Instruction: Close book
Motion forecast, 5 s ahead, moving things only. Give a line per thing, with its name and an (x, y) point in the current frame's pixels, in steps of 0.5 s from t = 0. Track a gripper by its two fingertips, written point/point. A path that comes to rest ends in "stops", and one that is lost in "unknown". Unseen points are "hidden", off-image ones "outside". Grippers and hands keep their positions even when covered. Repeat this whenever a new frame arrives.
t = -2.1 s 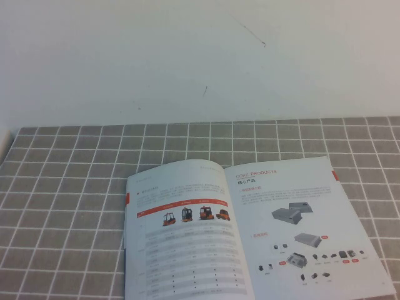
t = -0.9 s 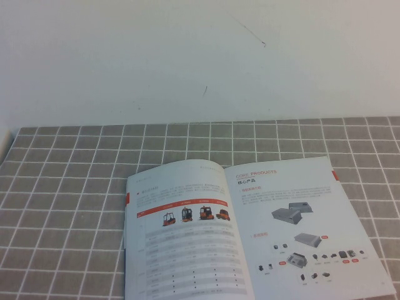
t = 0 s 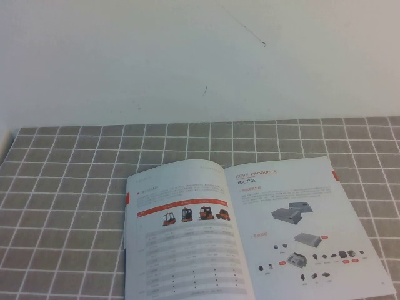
left gripper: outside outside outside (34, 217)/(36, 232) (72, 221)/(73, 233) (109, 225)/(110, 235) (127, 231)/(128, 240) (131, 232)/(131, 242) (133, 229)/(134, 239) (136, 230)/(137, 240) (138, 231)/(138, 241)

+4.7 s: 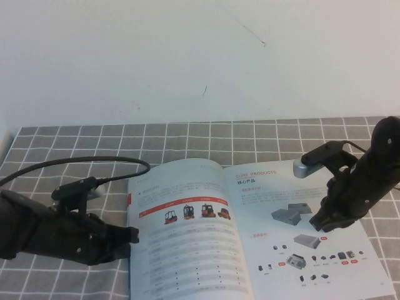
white paperback catalog book: (248, 233) (247, 233) (247, 233) (247, 232) (246, 228) (245, 225) (242, 226) (242, 232) (242, 233) (257, 231) (275, 229)
left gripper: (138, 231)/(138, 241) (139, 231)/(139, 241) (140, 231)/(139, 241) (141, 231)/(140, 241) (180, 213)/(178, 223) (200, 203)/(198, 214) (154, 221)/(151, 233) (154, 217)/(151, 229) (154, 222)/(151, 233) (182, 224)/(179, 235) (216, 224)/(214, 235)

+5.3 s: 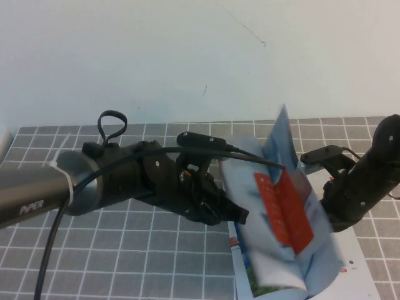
white paperback catalog book: (292, 221) (295, 225) (298, 232) stops
left gripper: (248, 212)/(244, 223) (245, 171)/(246, 193) (221, 121)/(232, 159) (159, 192)/(144, 279) (74, 219)/(74, 299) (77, 247)/(71, 241) (80, 247)/(73, 242) (82, 248)/(76, 242) outside outside outside
right gripper: (305, 221)/(312, 229) (317, 202)/(325, 212) (336, 171)/(345, 182) (318, 231)/(326, 240) outside outside outside outside outside outside outside

